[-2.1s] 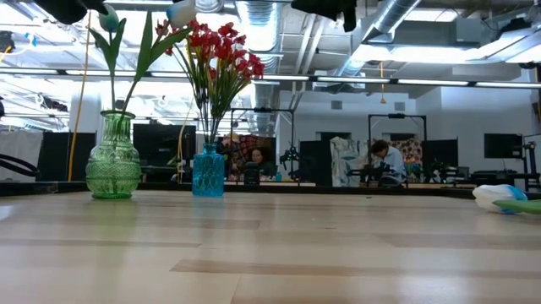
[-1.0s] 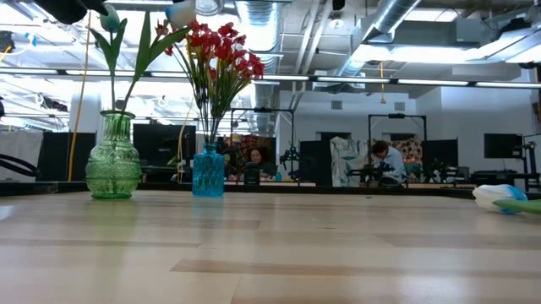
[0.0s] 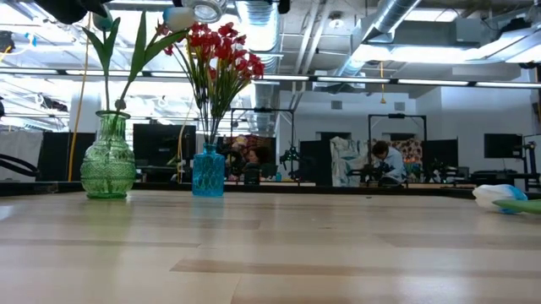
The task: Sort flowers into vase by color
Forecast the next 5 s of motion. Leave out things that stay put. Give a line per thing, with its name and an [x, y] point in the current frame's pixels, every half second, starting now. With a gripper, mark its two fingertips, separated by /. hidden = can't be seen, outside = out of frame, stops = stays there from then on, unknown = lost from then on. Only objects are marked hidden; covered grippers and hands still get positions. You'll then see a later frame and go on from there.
robot's right gripper: outside outside outside outside outside outside outside outside/[267, 6] outside/[259, 3] outside outside

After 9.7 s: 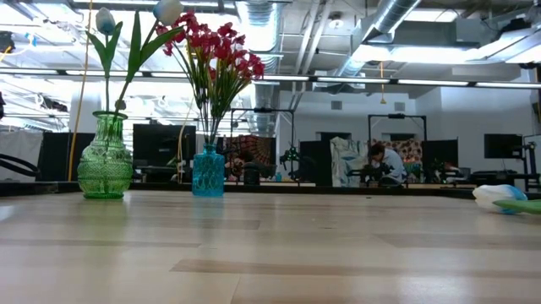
clear glass vase: hidden [255, 0] [254, 0] [256, 1] hidden [325, 0] [337, 35] [357, 95] [364, 121] [369, 145] [363, 156]
red tulip: hidden hidden hidden hidden hidden hidden hidden hidden hidden [374, 58] [391, 136]
red tulip: hidden hidden hidden hidden hidden hidden hidden hidden hidden [370, 59] [369, 79]
red tulip: hidden hidden hidden hidden hidden hidden hidden hidden hidden [370, 71] [370, 90]
robot's left gripper: outside outside outside outside outside outside outside [359, 52]/[374, 40] [383, 86]/[400, 80] [371, 113]/[386, 110] [367, 128]/[382, 126]

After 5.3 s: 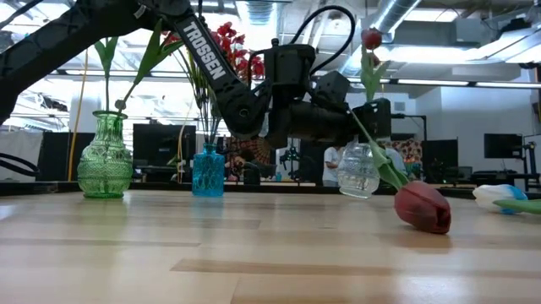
clear glass vase: [360, 163] [362, 163] [359, 162] [361, 163] [363, 164] [365, 165] [367, 166] [370, 166] stops
red tulip: [402, 182] [402, 182] [402, 182] [401, 183] [401, 184] [401, 185] [399, 187] [402, 187] [402, 187] [411, 191] [428, 198]
red tulip: [369, 91] [373, 90] [359, 94] [358, 94] [353, 92] [349, 90] [351, 88] [355, 86] stops
red tulip: [370, 101] [376, 100] [364, 104] [364, 105] [362, 102] [361, 100] [361, 99] [359, 98] [359, 97] [358, 91] [357, 88]
robot's left gripper: [367, 129]/[382, 127] [369, 129]/[383, 127] [366, 130]/[380, 127] [365, 129]/[379, 126] [366, 135]/[379, 133] [367, 137]/[381, 135] [357, 145]/[380, 142] [363, 145]/[388, 145] [361, 147]/[388, 149] [358, 148]/[387, 152] [379, 159]/[411, 165]
robot's right gripper: outside outside outside outside outside/[389, 16] [399, 0]/[386, 19] [399, 1]/[386, 20] [400, 5]/[387, 23] [401, 6]/[388, 24] [404, 24]/[392, 42] [399, 72]/[385, 81]

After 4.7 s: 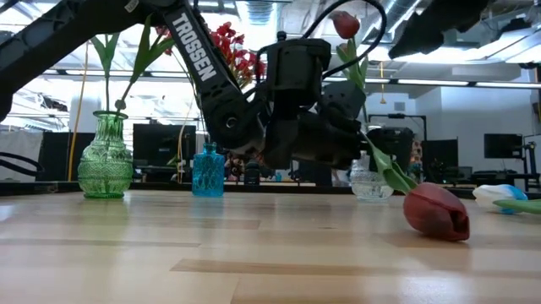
red tulip: [417, 193] [436, 202] [441, 205] [433, 206] [410, 177] [357, 96] [397, 21] [413, 1] [404, 4] [395, 15] [393, 27]
robot's left gripper: [362, 149]/[392, 154] [384, 167]/[416, 174] [400, 176]/[431, 181] [401, 185]/[432, 188] [402, 184]/[433, 188] [402, 185]/[433, 188] [408, 184]/[439, 192] stops
robot's right gripper: [401, 42]/[389, 56] [415, 96]/[393, 99] [438, 155]/[396, 139] [415, 190]/[374, 167] [402, 188]/[382, 176] [393, 153]/[387, 150] [405, 30]/[401, 31] outside outside outside [387, 5]/[387, 7]

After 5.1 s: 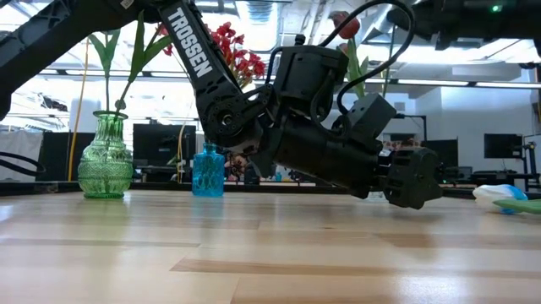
red tulip: [392, 30] [389, 35] [383, 44] [385, 48] [388, 66] [392, 90] [395, 90] stops
robot's right gripper: [386, 14]/[386, 15] [380, 26]/[381, 27] [374, 42]/[374, 43] [374, 45]/[376, 46] [379, 51]/[387, 56] [393, 57]/[407, 62] [412, 33]/[428, 41] outside/[452, 2] outside [522, 48]/[504, 98] outside

